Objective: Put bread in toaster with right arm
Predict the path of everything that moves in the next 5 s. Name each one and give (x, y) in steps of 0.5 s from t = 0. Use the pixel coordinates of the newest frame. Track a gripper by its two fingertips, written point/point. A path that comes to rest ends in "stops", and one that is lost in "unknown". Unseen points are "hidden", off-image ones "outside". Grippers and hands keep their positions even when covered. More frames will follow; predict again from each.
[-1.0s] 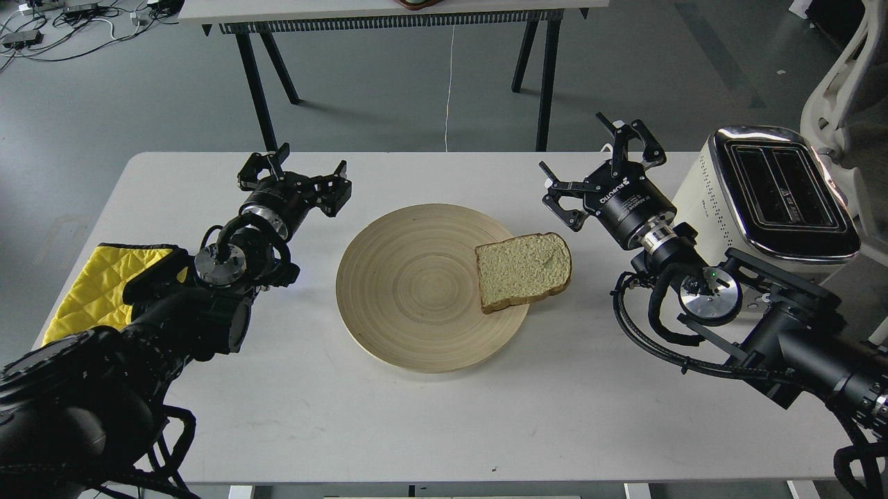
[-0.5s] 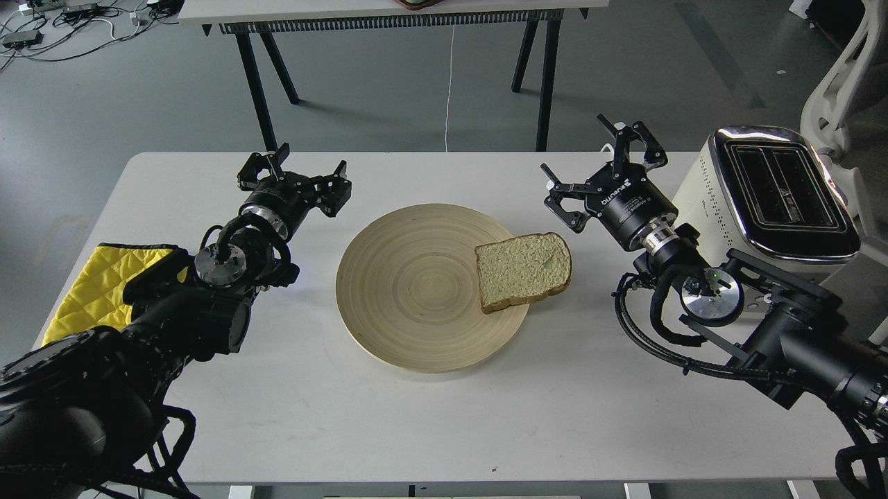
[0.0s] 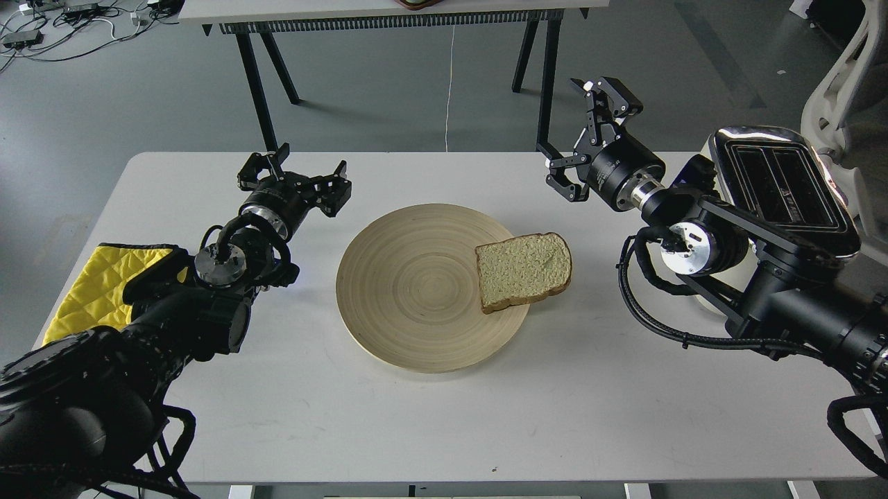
slice of bread: (523, 270) (523, 270) (523, 270) (523, 270) (521, 269) (541, 200) (673, 84) (809, 65) (830, 120) (825, 141) (815, 142)
robot's right gripper: (574, 84)/(546, 141) (601, 120)/(619, 165) (576, 215)/(602, 251) (556, 240)/(576, 263) (552, 249)/(558, 255) (556, 207)/(556, 207) (709, 18)/(709, 18) (870, 26)/(870, 26) (880, 91)/(880, 91) (865, 108)/(865, 108) (854, 104)/(854, 105)

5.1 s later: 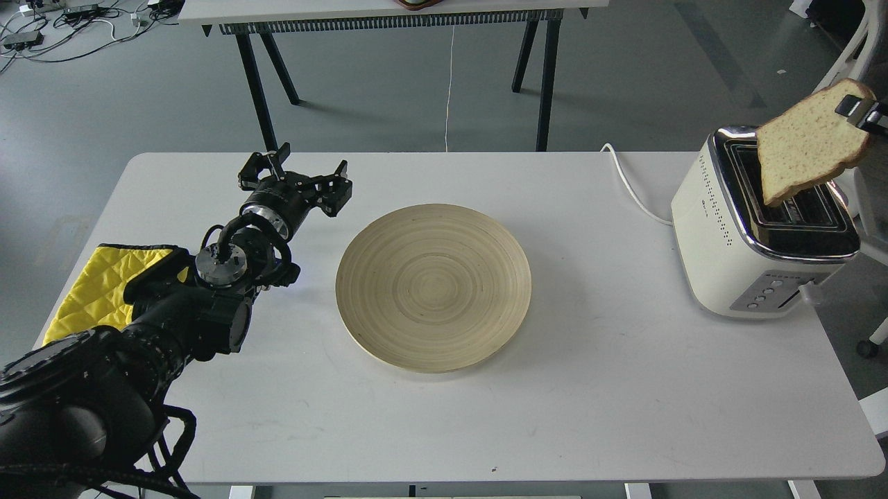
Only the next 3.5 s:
slice of bread: (813, 141) (810, 150) (807, 159) (795, 172) (782, 180) (773, 183) stops
robot's right gripper: (854, 104)/(854, 104) (851, 112)/(851, 112) (849, 123)/(849, 123) (825, 144)/(833, 147) (785, 149)/(839, 169) (766, 15)/(793, 65) (642, 31)/(627, 98) (624, 97)/(575, 151)

